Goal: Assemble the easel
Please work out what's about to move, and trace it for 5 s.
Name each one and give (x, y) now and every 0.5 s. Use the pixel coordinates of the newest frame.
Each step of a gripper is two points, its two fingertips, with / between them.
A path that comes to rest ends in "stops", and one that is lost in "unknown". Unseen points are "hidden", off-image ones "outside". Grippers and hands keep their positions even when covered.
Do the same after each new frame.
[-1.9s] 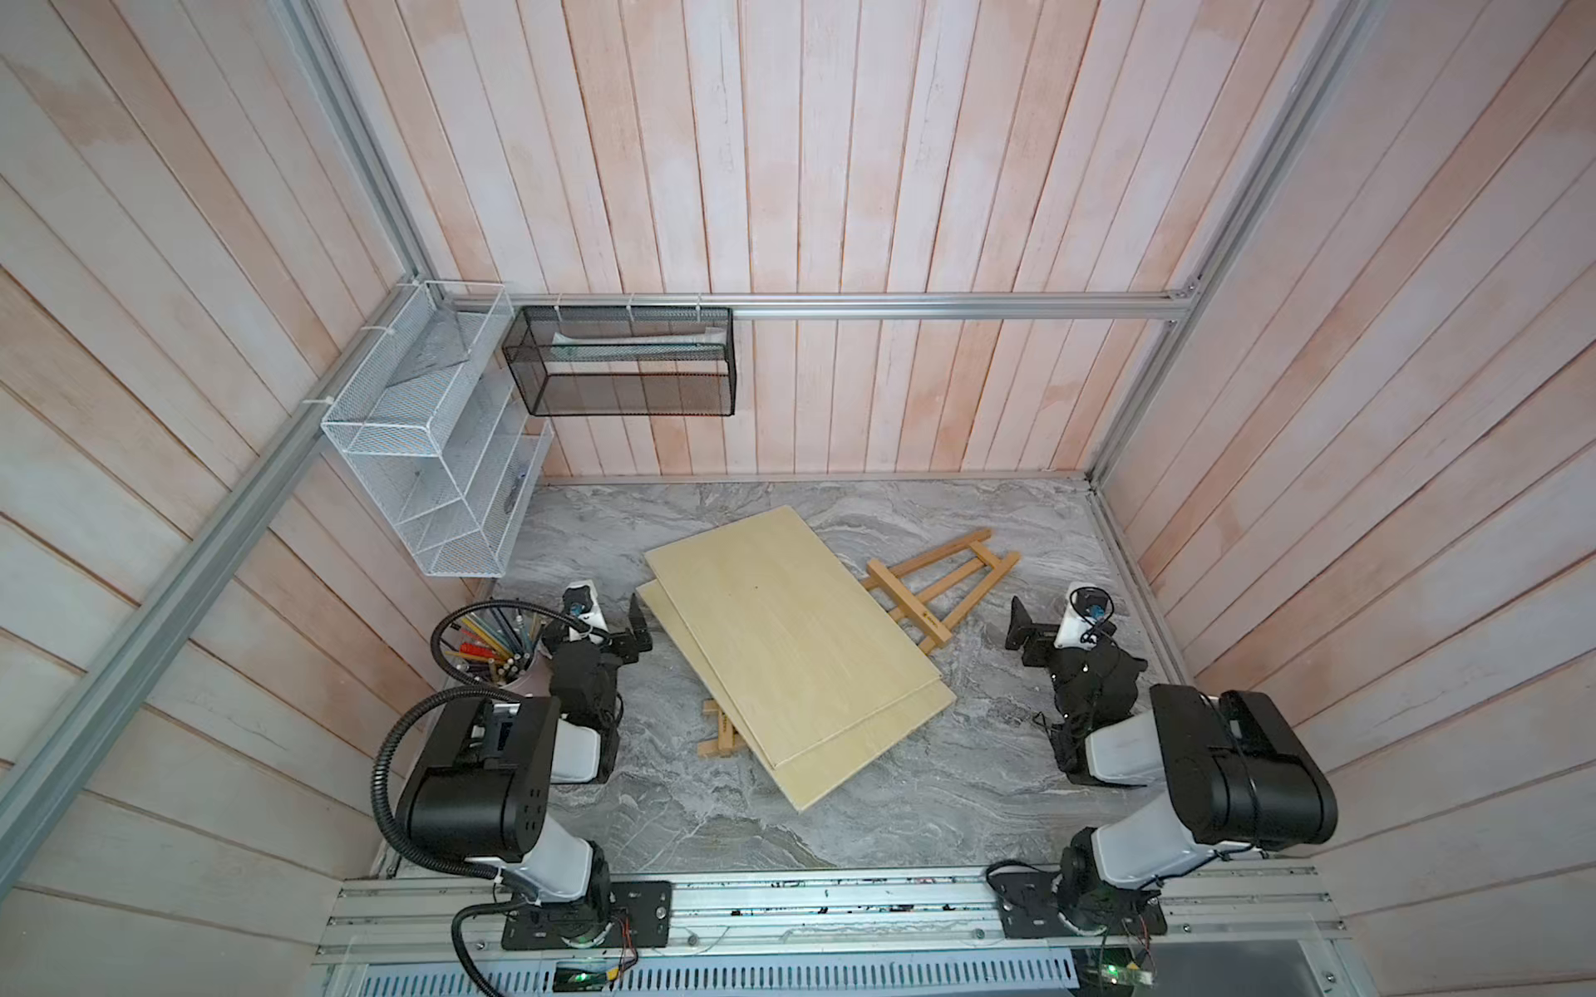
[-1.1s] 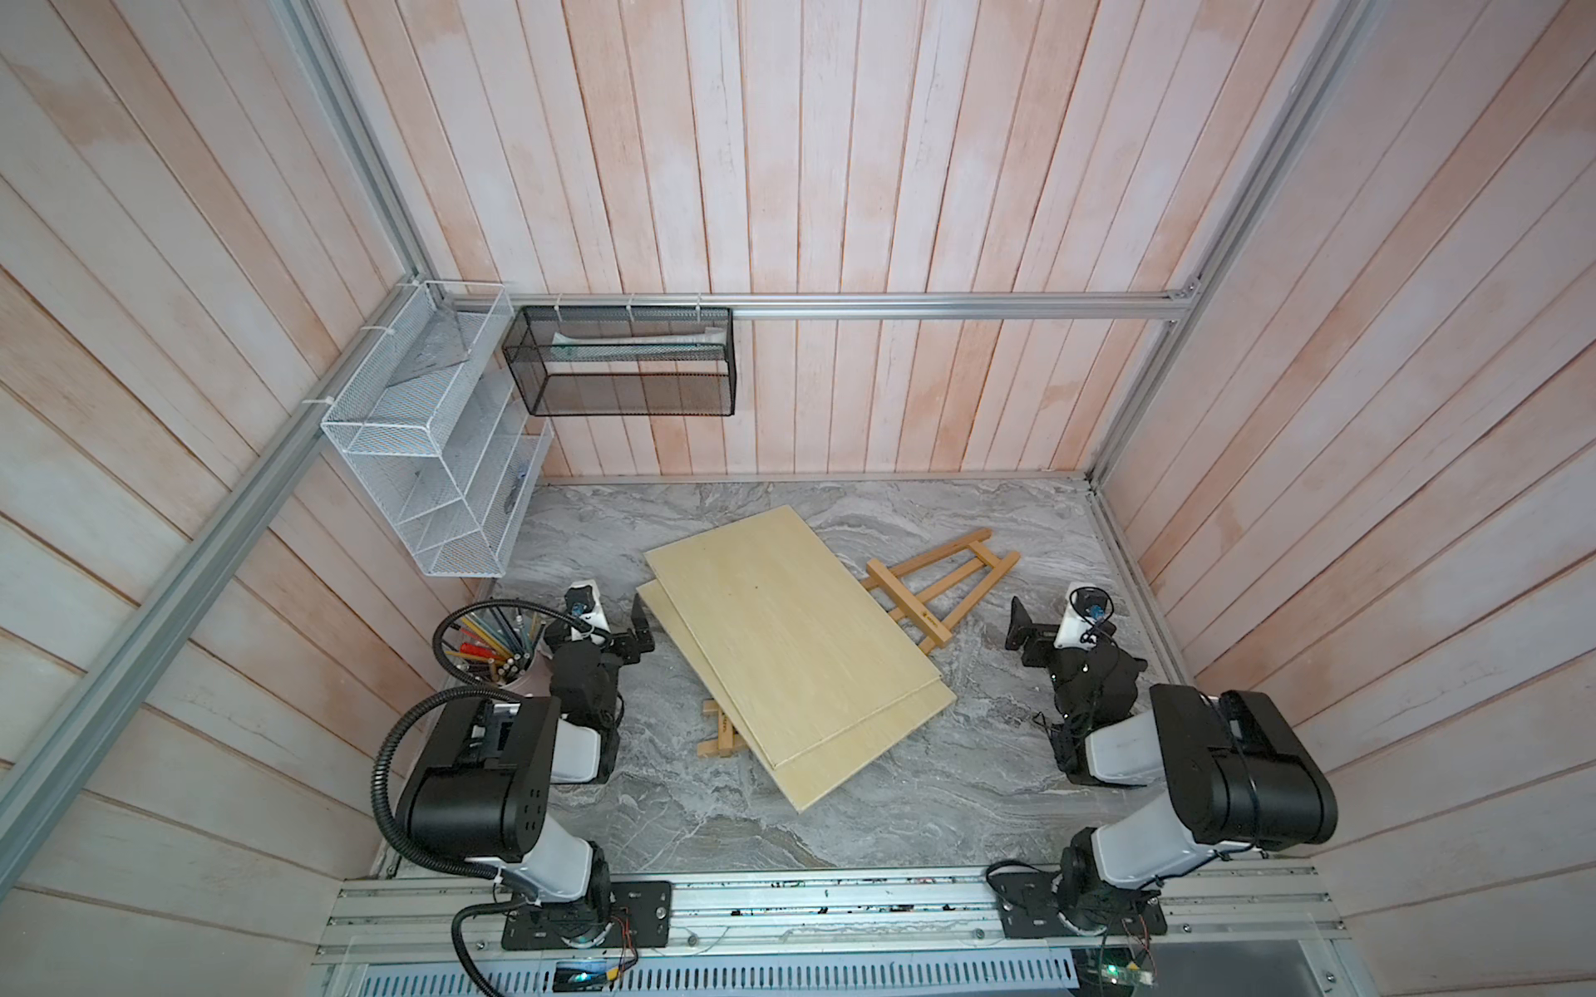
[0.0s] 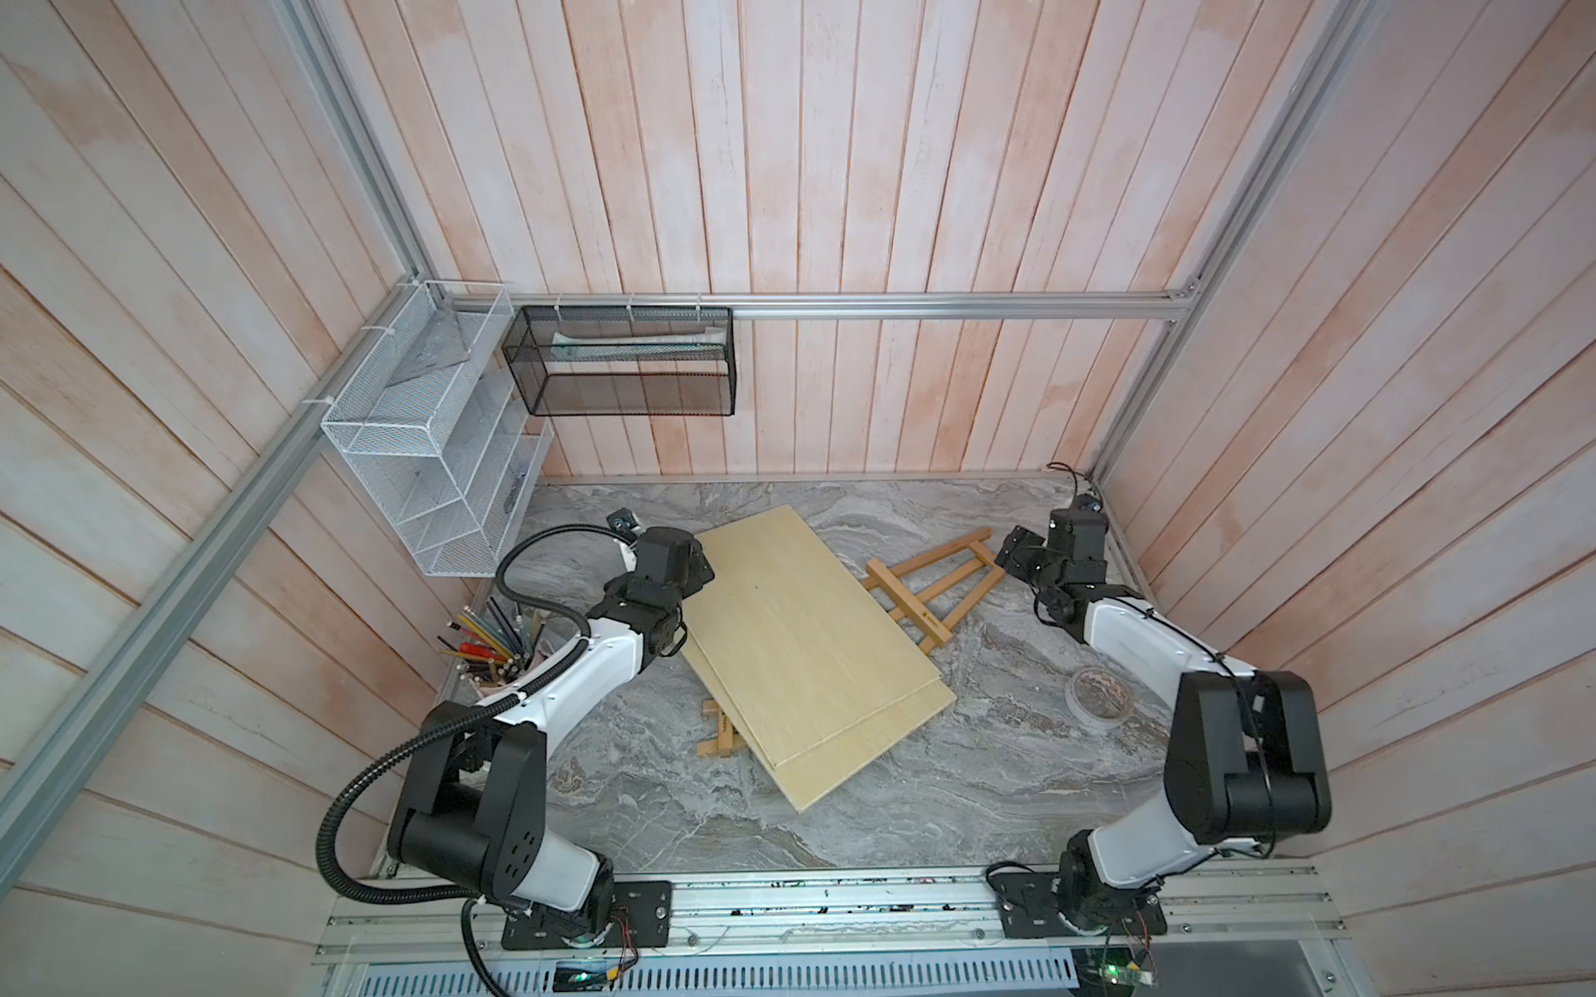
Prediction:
small wooden easel: (938, 588) (938, 588) (938, 588) (944, 593) (958, 604) (978, 572) (971, 548) (951, 533) (943, 537) (961, 518) (1020, 507)
robot's left gripper: (634, 581)/(688, 552) (640, 604)/(691, 571) (645, 611)/(695, 577) (650, 611)/(701, 579) (658, 608)/(709, 578) (675, 600)/(728, 573) (773, 574)/(823, 571) (872, 569)/(909, 584) (845, 557)/(884, 558) (809, 543)/(852, 536) (709, 593)/(756, 566)
robot's right gripper: (1008, 540)/(1049, 562) (974, 573)/(1008, 594) (964, 587)/(994, 604) (968, 588)/(988, 597) (989, 592)/(999, 597) (1011, 559)/(1019, 565) (1014, 529)/(1021, 536) (964, 516)/(969, 523) (958, 523)/(963, 529) (989, 497)/(995, 503) (1069, 480)/(1081, 486)

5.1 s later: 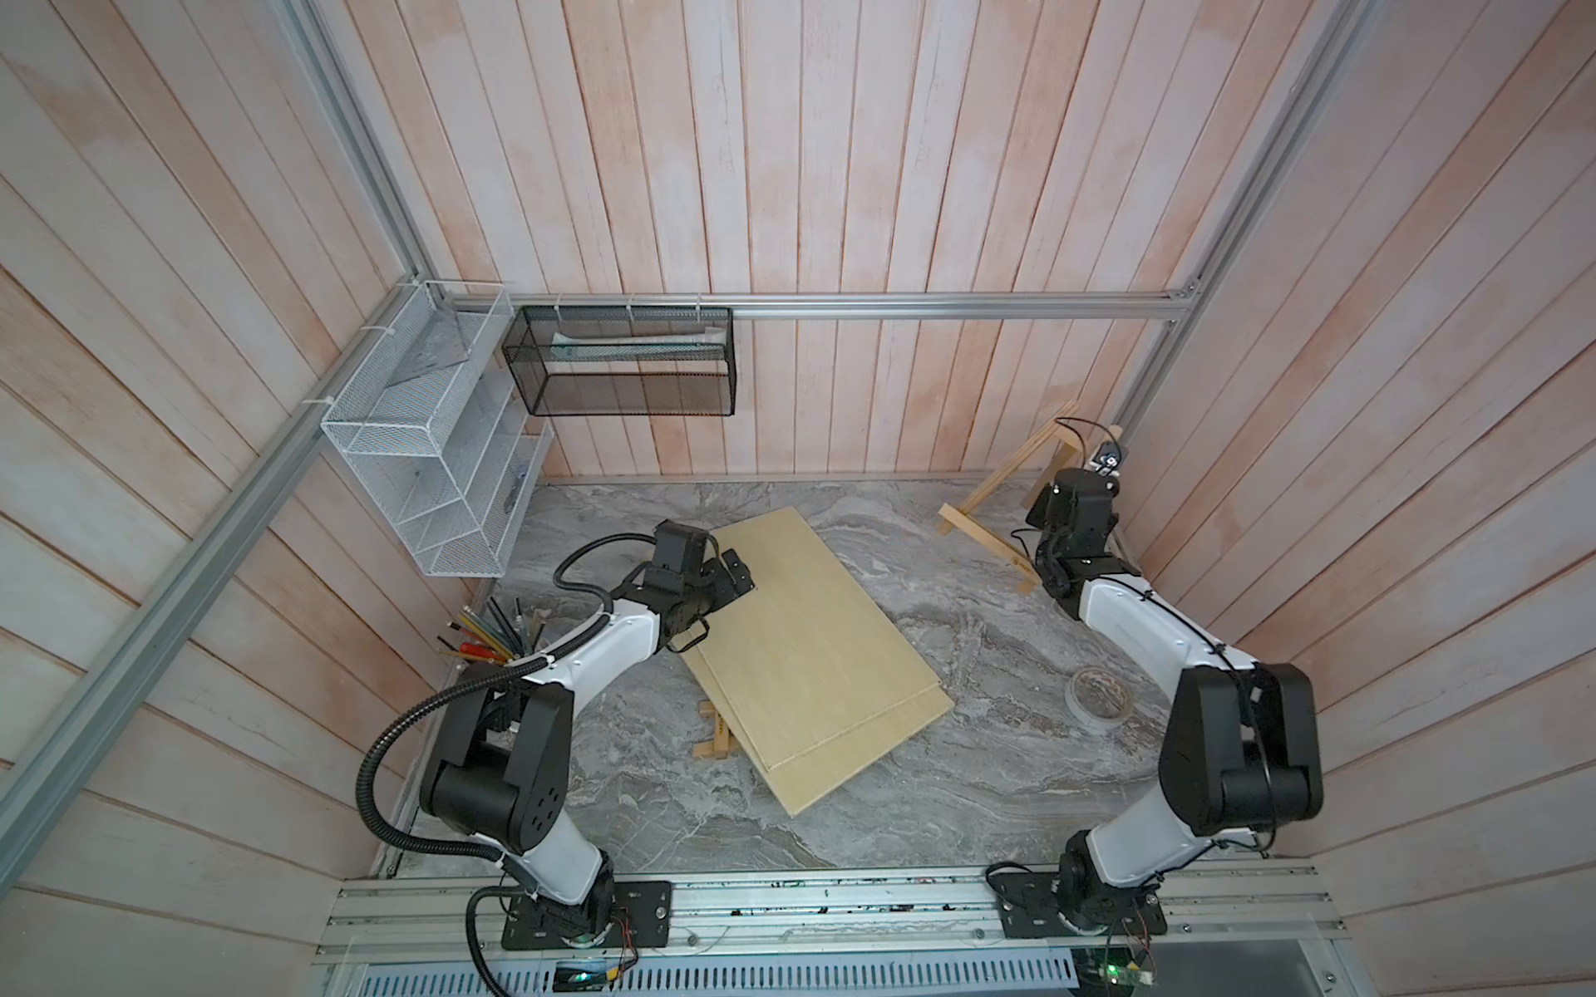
small wooden easel: (1028, 506) (1025, 516) (1005, 514) (995, 508) stops
light plywood board: (786, 628) (786, 628) (786, 628) (786, 628) (786, 628) (790, 627) (806, 619) (807, 611) (807, 601) (803, 589) (794, 572)
robot's left gripper: (701, 601)/(747, 572) (697, 593)/(743, 563) (694, 596)/(741, 565) (685, 605)/(733, 574) (679, 626)/(728, 594) (692, 627)/(742, 599) (708, 617)/(760, 593) (711, 606)/(754, 590) (709, 601)/(748, 585) (709, 593)/(742, 578) (712, 582)/(743, 566)
robot's right gripper: (1072, 488)/(1084, 493) (1058, 514)/(1070, 519) (1037, 504)/(1048, 509) (998, 524)/(1036, 542) (993, 533)/(1028, 548) (913, 561)/(941, 571) (879, 591)/(900, 601) (877, 584)/(889, 592) (875, 561)/(885, 566) (871, 544)/(880, 548) (847, 530)/(858, 533)

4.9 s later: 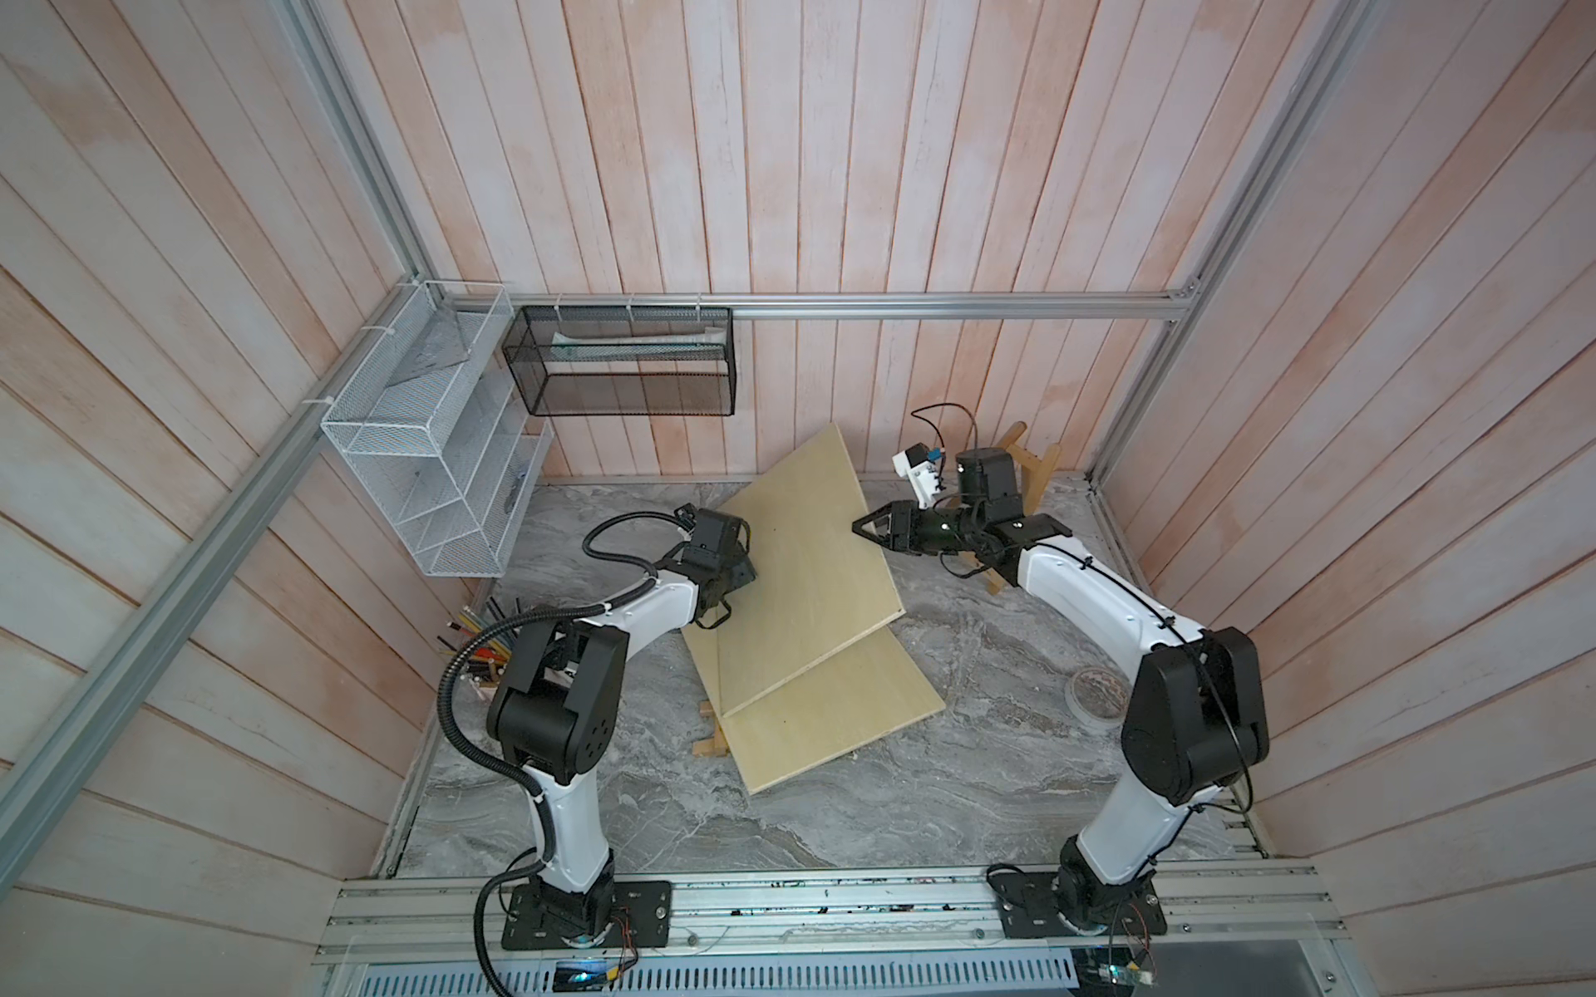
light plywood board: (795, 571) (790, 576) (783, 577) (795, 573) (839, 561) (882, 548) (916, 538) (938, 532) (960, 526) (956, 522) (986, 484)
robot's right gripper: (851, 528)/(861, 531) (853, 543)/(858, 545) (842, 543)/(850, 547) (832, 547)/(838, 551) (849, 517)/(855, 518) (910, 495)/(916, 494) (950, 491)/(956, 490) (965, 500)/(971, 499) (963, 496)/(979, 493) (959, 485)/(964, 484) (1010, 462)/(1015, 460)

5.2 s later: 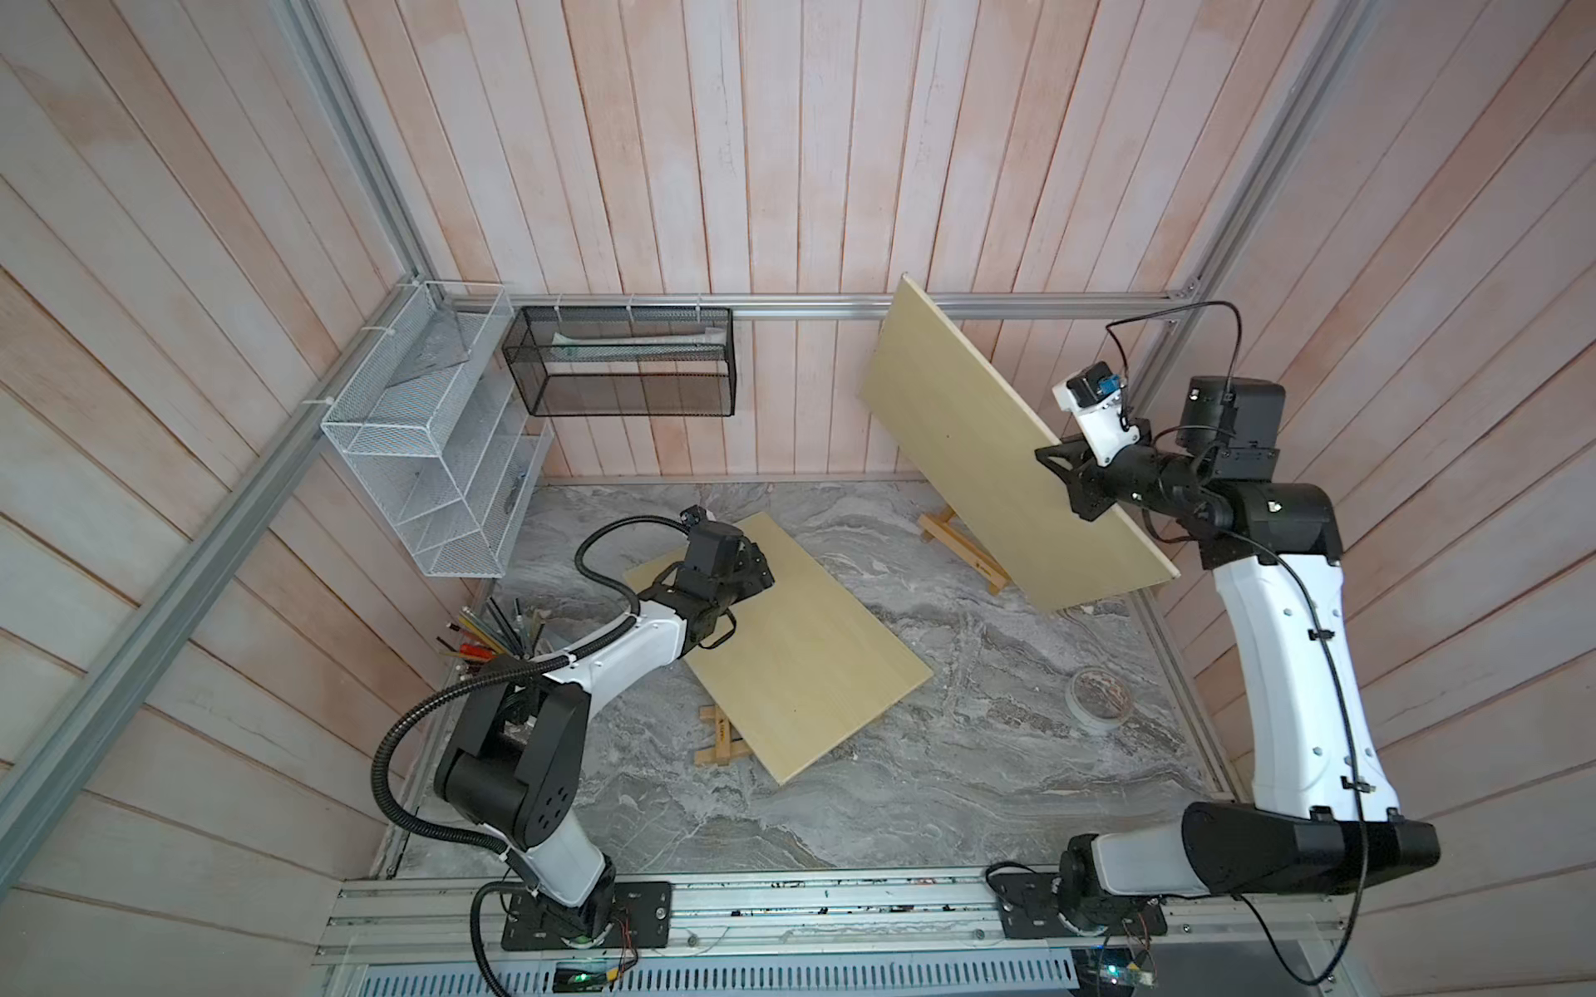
light plywood board: (1007, 459) (1040, 489) (1035, 491) (1031, 493) (1036, 489) (1043, 484) stops
robot's left gripper: (722, 577)/(763, 559) (718, 583)/(759, 564) (717, 583)/(758, 564) (717, 583)/(758, 564) (721, 571)/(762, 552) (722, 571)/(764, 553) (719, 566)/(760, 546) (668, 594)/(711, 566) (667, 686)/(713, 653) (691, 673)/(730, 648) (717, 651)/(751, 633)
robot's right gripper: (1038, 452)/(1043, 448) (1059, 474)/(1063, 470) (1051, 474)/(1055, 471) (1048, 469)/(1051, 466) (1048, 462)/(1051, 459) (1049, 430)/(1064, 418) (1060, 399)/(1109, 374) (983, 415)/(1038, 398) (864, 577)/(892, 583) (844, 601)/(867, 608) (847, 607)/(869, 611)

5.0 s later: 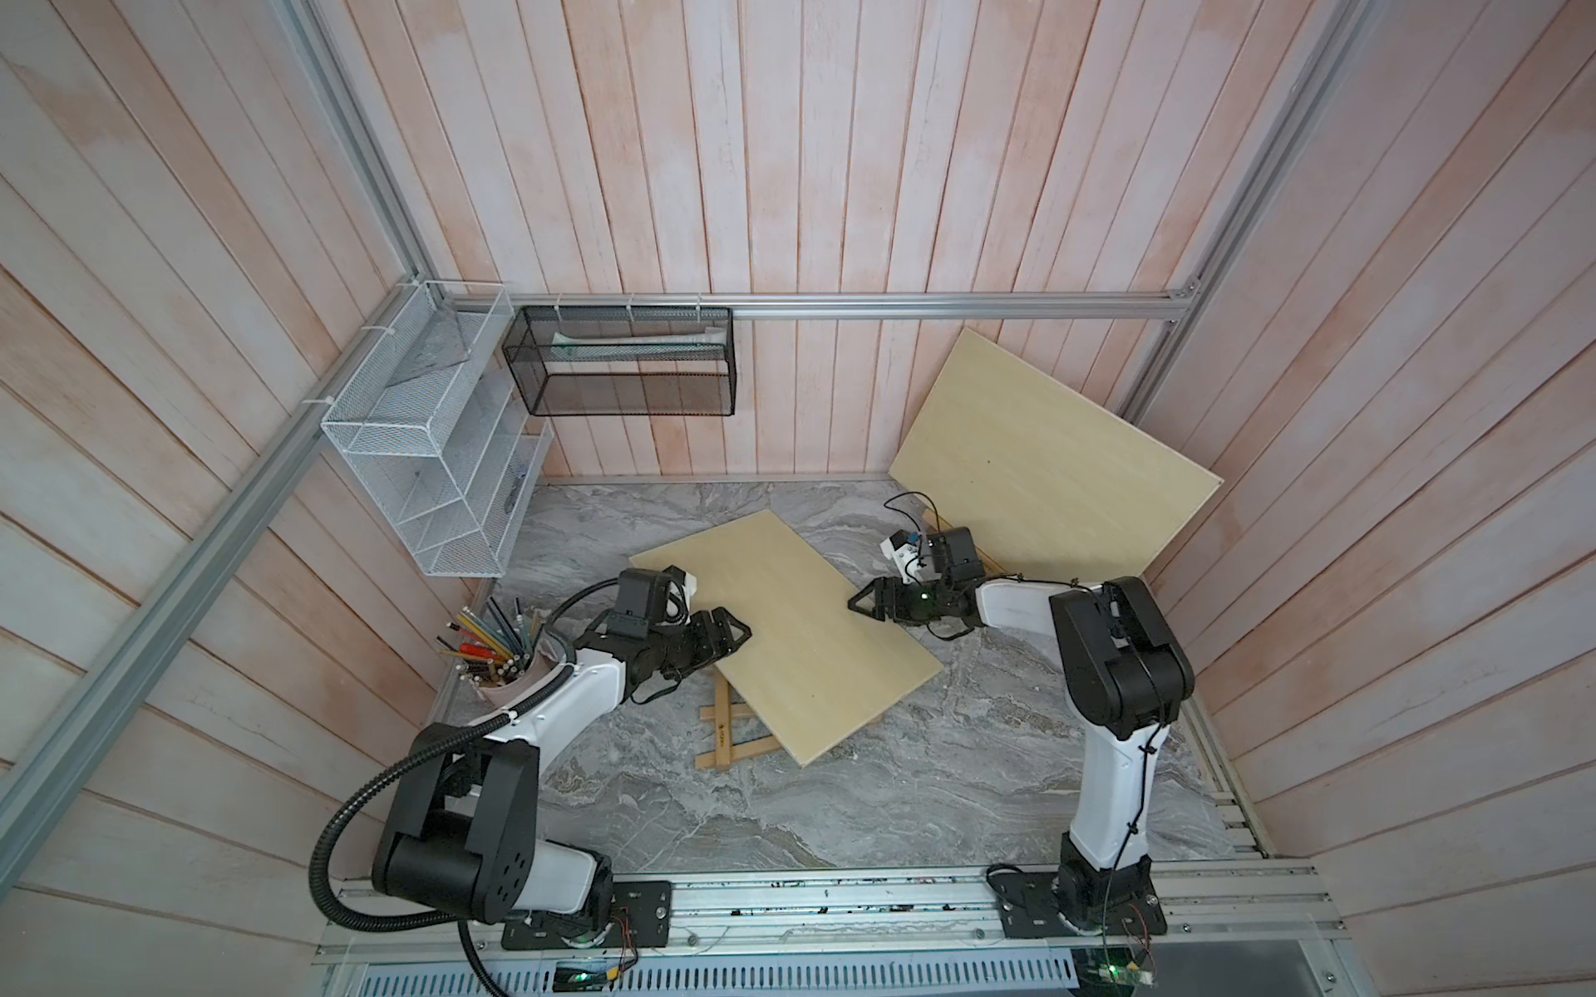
small wooden easel: (775, 708) (775, 708) (773, 710) (771, 713) (771, 713) (766, 725) (774, 730) (840, 725) (860, 708) stops
light plywood board: (786, 631) (783, 606) (781, 603) (773, 598) (731, 548) (706, 548) (701, 548) (703, 548) (708, 548) (708, 546) (650, 535)
robot's left gripper: (717, 651)/(751, 633) (733, 601)/(756, 585) (737, 592)/(741, 588) (726, 584)/(729, 581) (697, 541)/(700, 539) (670, 548)/(674, 546) (670, 547)/(674, 546) (674, 547)/(677, 545) (677, 547)/(681, 545) (675, 543)/(679, 541) (638, 538)/(642, 535)
robot's right gripper: (847, 607)/(869, 611) (841, 609)/(862, 612) (841, 612)/(862, 614) (851, 601)/(875, 594) (861, 647)/(888, 631) (824, 705)/(849, 682) (822, 724)/(848, 693) (885, 680)/(918, 648) (888, 646)/(923, 622) (891, 653)/(908, 643) (894, 651)/(903, 646)

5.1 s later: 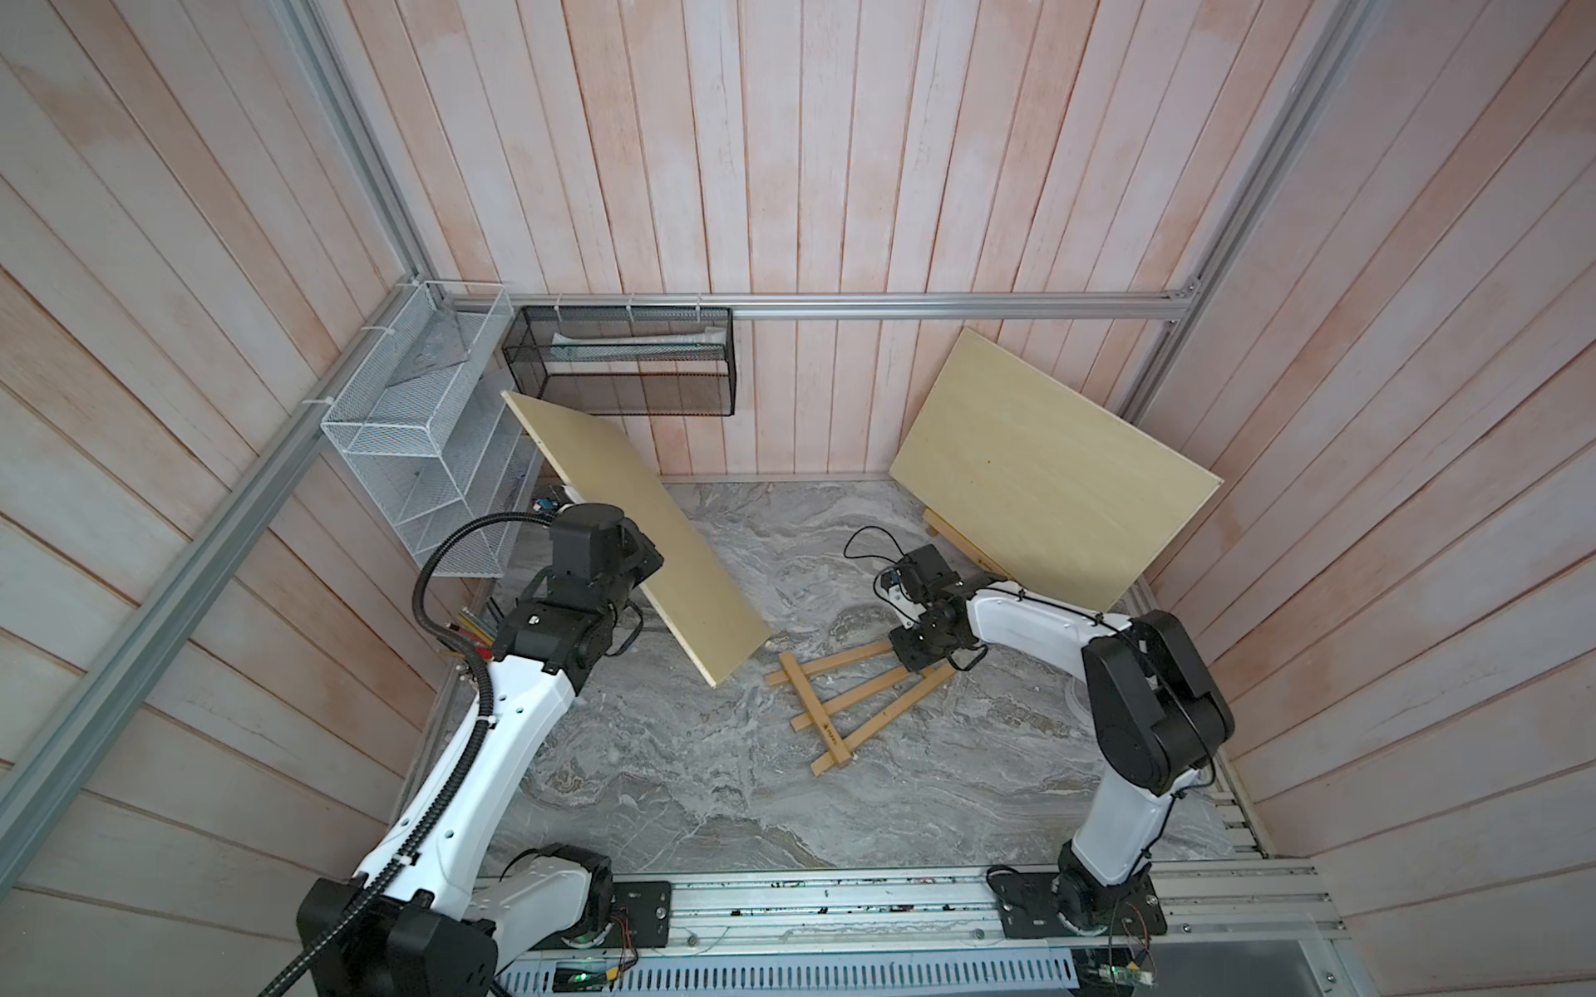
small wooden easel: (858, 695) (876, 637) (848, 528) (870, 543) (892, 557) (870, 573) (854, 574) stops
light plywood board: (638, 533) (626, 532) (651, 536) (662, 537) (674, 538) (682, 540) (690, 539) (699, 534) (711, 540) (718, 552) (718, 558)
robot's left gripper: (628, 538)/(631, 535) (613, 537)/(617, 534) (638, 538)/(642, 535) (652, 538)/(655, 535) (658, 538)/(661, 536) (661, 540)/(665, 537) (666, 540)/(670, 538) (674, 535)/(678, 533) (696, 525)/(699, 522) (701, 539)/(704, 535) (699, 542)/(703, 539)
robot's right gripper: (906, 656)/(916, 651) (936, 610)/(947, 607) (899, 498)/(909, 495) (958, 464)/(971, 457) (952, 504)/(960, 495) (913, 506)/(919, 497) (877, 534)/(901, 508) (847, 512)/(885, 485) (766, 592)/(788, 542) (720, 575)/(745, 537) (743, 574)/(765, 545)

